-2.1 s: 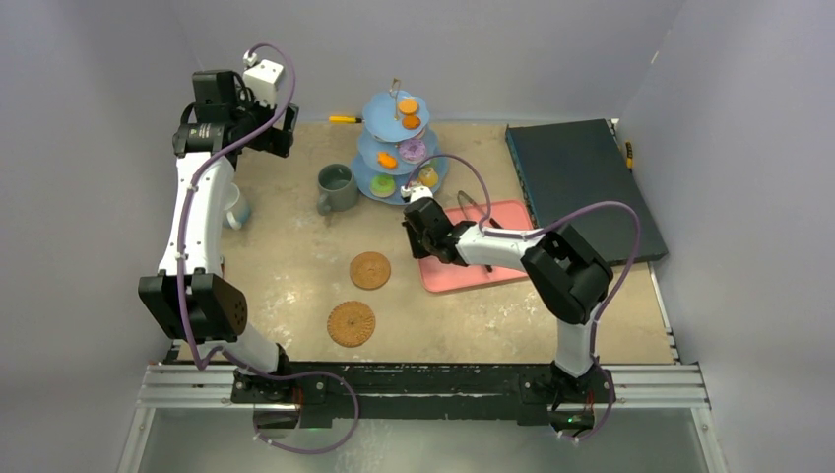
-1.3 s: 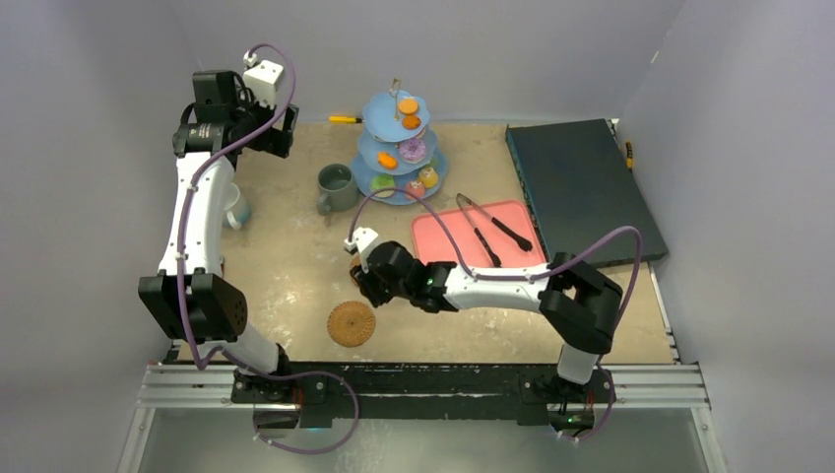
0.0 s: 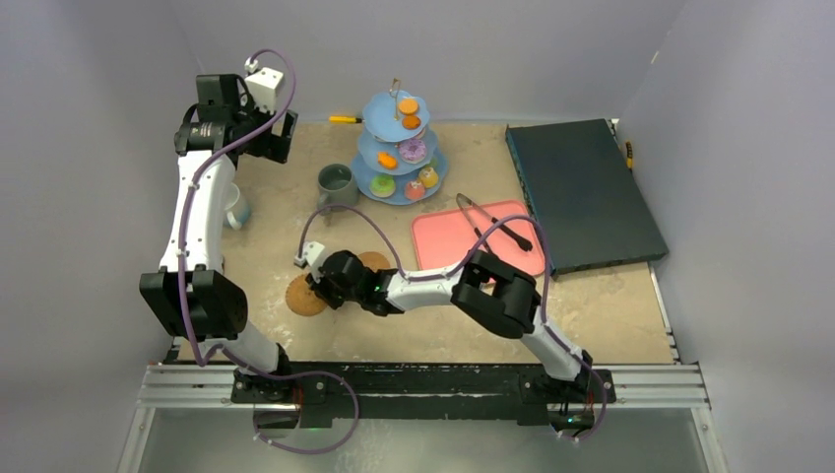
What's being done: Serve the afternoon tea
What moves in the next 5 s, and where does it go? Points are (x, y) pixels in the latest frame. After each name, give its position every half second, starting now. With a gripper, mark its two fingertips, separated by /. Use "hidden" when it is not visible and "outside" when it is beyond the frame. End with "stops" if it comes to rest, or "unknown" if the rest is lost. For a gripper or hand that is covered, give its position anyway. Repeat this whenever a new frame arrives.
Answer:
woven round coaster: (307, 295) (316, 276) stops
robot's left gripper: (247, 135)/(288, 149) (259, 146)/(297, 160) (290, 171)/(318, 177) (321, 168)/(340, 172) (327, 169)/(338, 171) (322, 156)/(333, 160) (327, 159)/(330, 160) (327, 166)/(330, 168) (324, 182)/(326, 182) (309, 204)/(329, 202) (286, 188)/(317, 187)
robot's right gripper: (318, 292)/(319, 289) (325, 278)/(332, 269) (358, 285)/(362, 282) (358, 267)/(363, 262) (360, 252)/(367, 246) (359, 254)/(367, 248) (361, 255)/(369, 248) (361, 254)/(370, 247) (347, 243)/(366, 229) (336, 230)/(356, 214) (343, 222)/(352, 214)

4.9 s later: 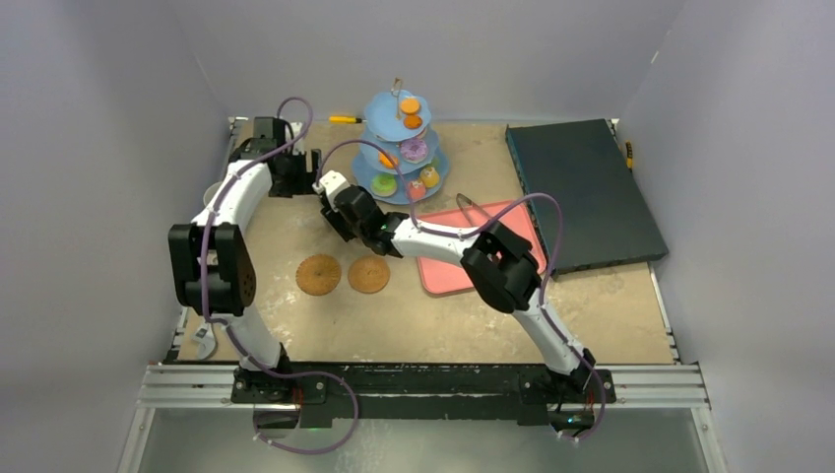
dark grey mug: hidden (331, 208) (349, 212) (363, 256) (363, 263) (365, 267) stops
white mug: (227, 205) (227, 205) (227, 205) (227, 205) (227, 205) (227, 205) (227, 205) (227, 205) (232, 204) (253, 211) (268, 217)
robot's left gripper: (294, 195)/(323, 194) (259, 177)/(294, 173) (250, 172)/(285, 170) (247, 173)/(283, 173) (236, 175)/(274, 176) (205, 170)/(246, 173) (186, 175)/(227, 179) (199, 195)/(219, 196) (215, 193)/(220, 193) (238, 204)/(241, 205) (257, 208)/(260, 209)
robot's right gripper: (341, 223)/(353, 211) (347, 217)/(350, 214) (365, 221)/(369, 217) (383, 268)/(387, 264) (378, 272)/(382, 268) (380, 278)/(384, 274) (369, 276)/(390, 257) (355, 241)/(377, 224) (347, 240)/(369, 223) (312, 239)/(331, 218) (286, 238)/(302, 214)

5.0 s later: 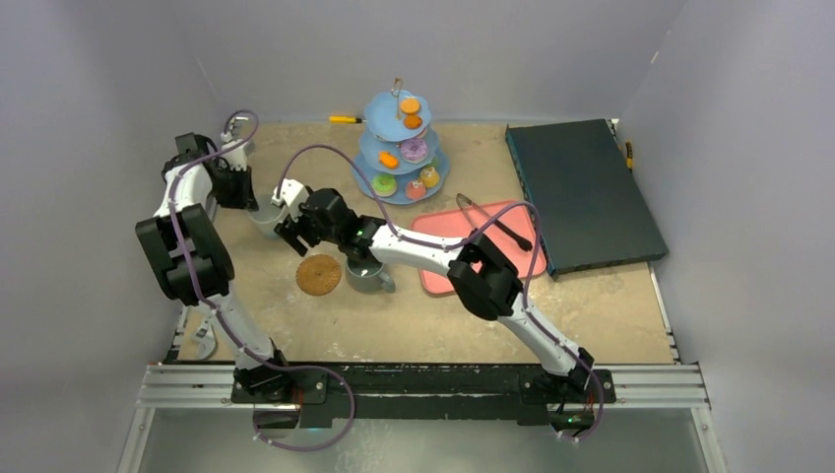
white mug: (269, 217) (274, 223) (279, 228) (284, 234) (300, 259) (307, 268) stops
robot's left gripper: (258, 209)/(260, 209) (269, 224)/(278, 224) (233, 199)/(261, 196) (202, 194)/(232, 188) (204, 206)/(236, 200) (202, 205)/(236, 199) (204, 206)/(238, 200) (218, 195)/(253, 193) (257, 192)/(290, 193) (299, 215)/(329, 221) (290, 218)/(323, 223)
robot's right gripper: (286, 239)/(301, 215) (289, 247)/(301, 227) (293, 234)/(294, 232) (301, 240)/(303, 237) (316, 267)/(319, 264) (319, 271)/(322, 268) (321, 281)/(324, 277) (306, 285)/(332, 258) (368, 215)/(403, 197) (522, 173)/(555, 188) (555, 177)/(588, 194)

